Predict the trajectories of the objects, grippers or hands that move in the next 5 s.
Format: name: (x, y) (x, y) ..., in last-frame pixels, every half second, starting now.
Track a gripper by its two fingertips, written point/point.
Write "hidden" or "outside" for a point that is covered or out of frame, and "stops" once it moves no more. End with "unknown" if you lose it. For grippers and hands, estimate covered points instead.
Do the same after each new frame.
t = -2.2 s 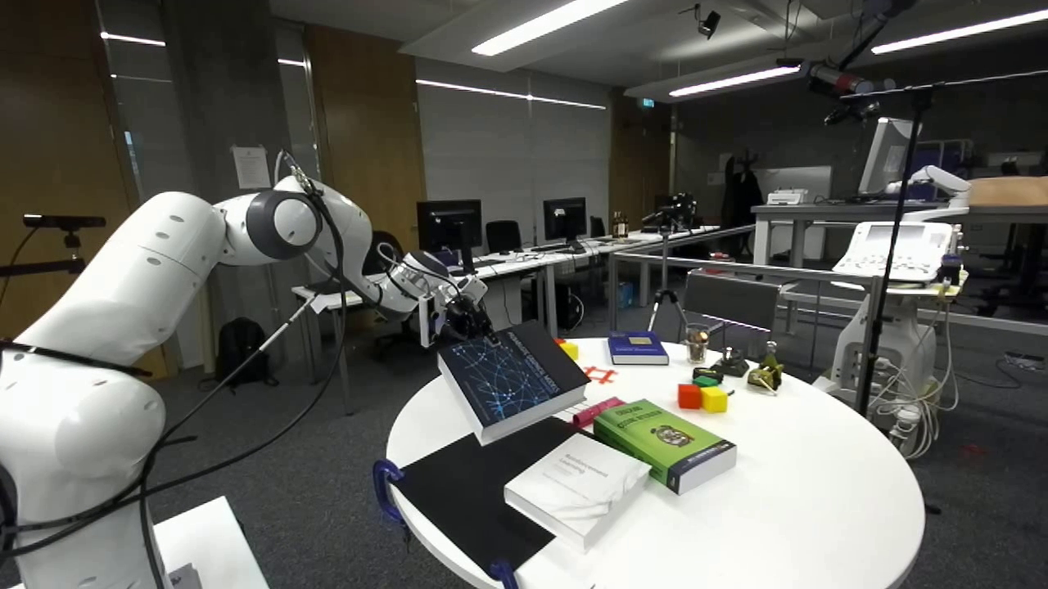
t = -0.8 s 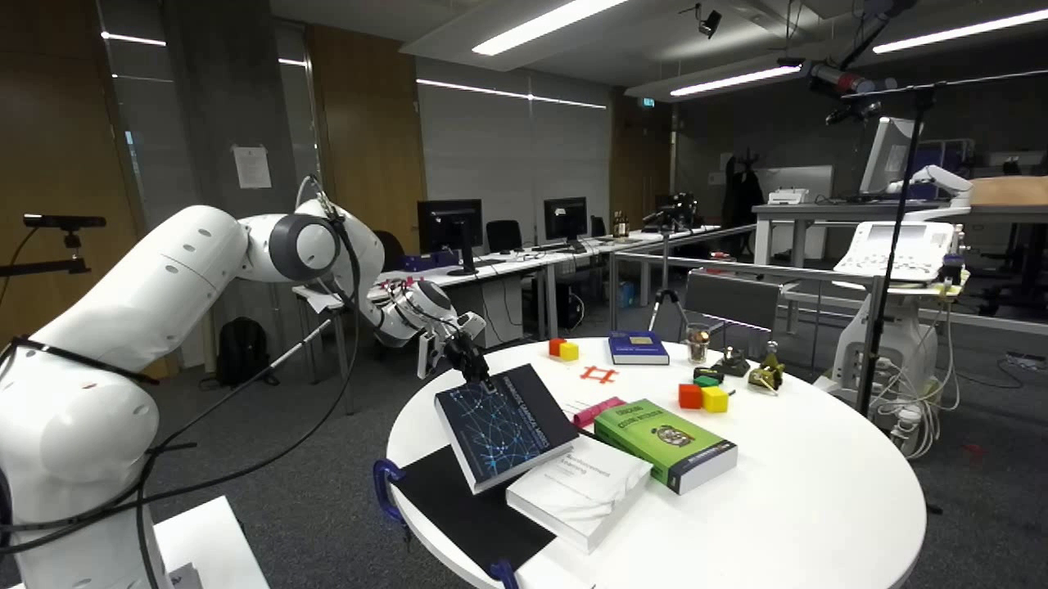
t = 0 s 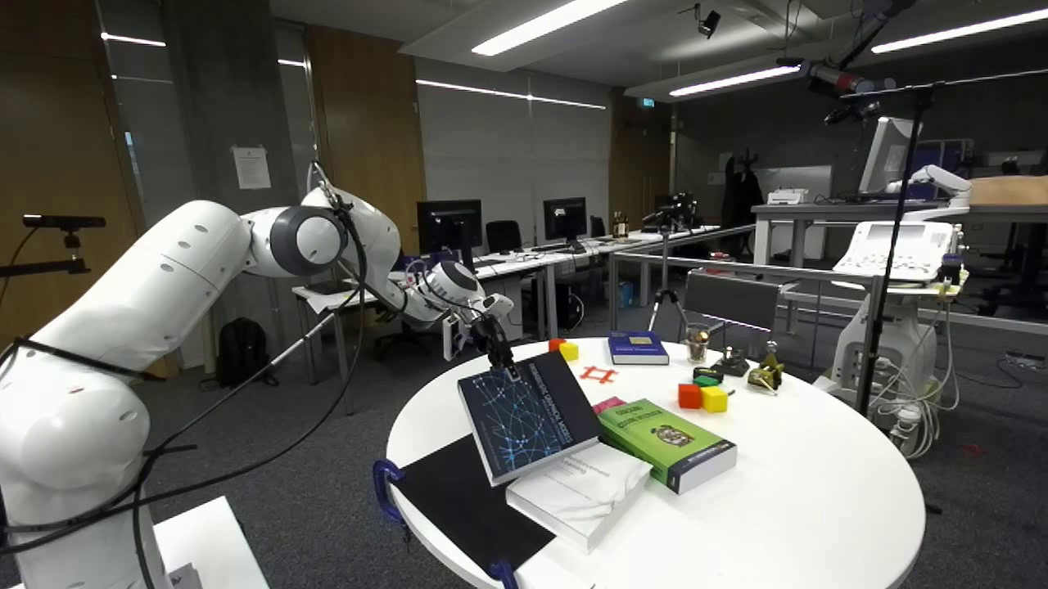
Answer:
dark book with blue network pattern: (527, 414) (553, 403) (581, 401) (604, 416) (599, 434) (595, 446) (593, 450) (587, 457) (571, 461) (558, 466) (559, 463)
gripper: (518, 381)/(516, 392) (539, 371)/(536, 386) (564, 363)/(560, 381) (589, 380)/(583, 397) (586, 389)/(578, 406) (578, 414)/(570, 429) (576, 416)/(569, 432) (569, 424)/(562, 441) (553, 426)/(547, 443) (539, 432)/(534, 448) (541, 430)/(536, 445)

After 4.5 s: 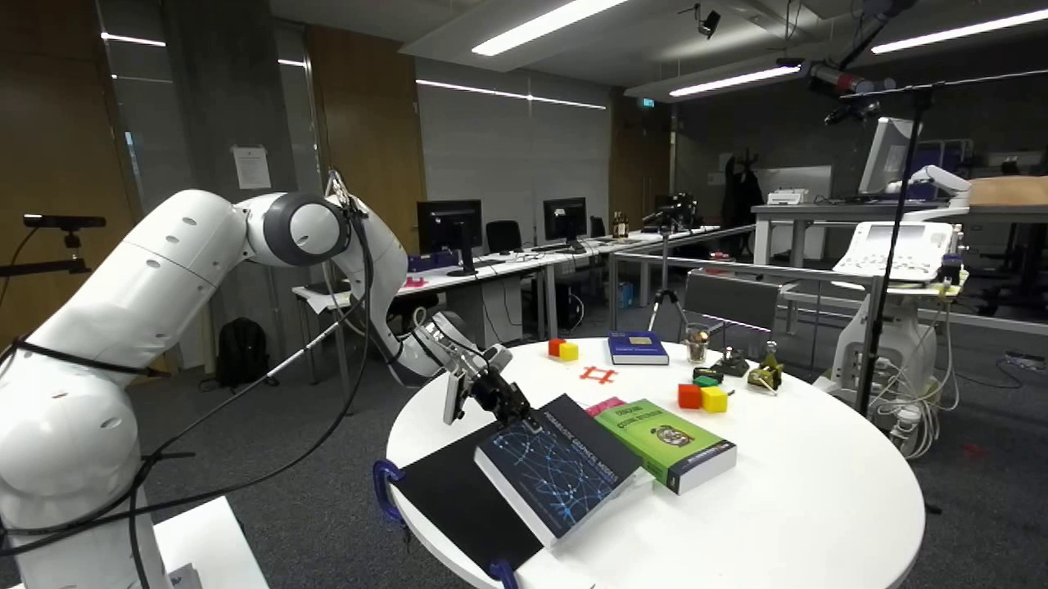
dark book with blue network pattern: (558, 466) (559, 463) (561, 459) (565, 457) (571, 456) (575, 449) stops
gripper: (540, 432)/(535, 447) (541, 430)/(535, 445) (545, 417)/(539, 432) (549, 416)/(544, 431) (559, 419)/(555, 433) (562, 411)/(557, 426) (553, 410)/(549, 425) (554, 407)/(550, 421) (556, 406)/(553, 419) (558, 398)/(554, 418) (560, 390)/(555, 415)

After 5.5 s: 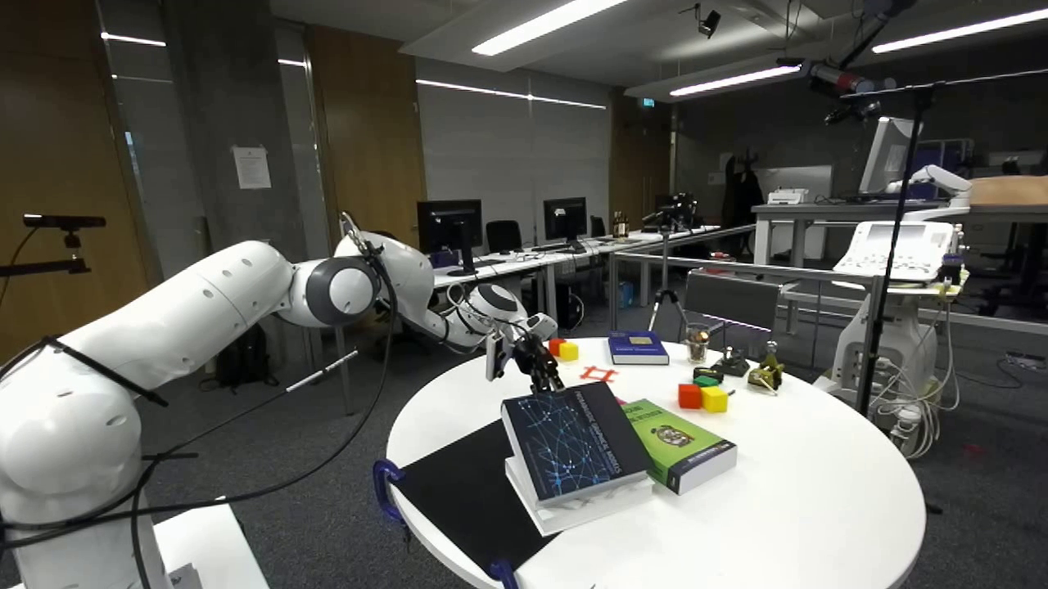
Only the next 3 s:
gripper: (563, 391)/(557, 415) (575, 391)/(564, 411) (577, 381)/(561, 397) (574, 364)/(555, 379) (559, 348)/(537, 358) (535, 342)/(513, 348) (514, 334)/(491, 340)

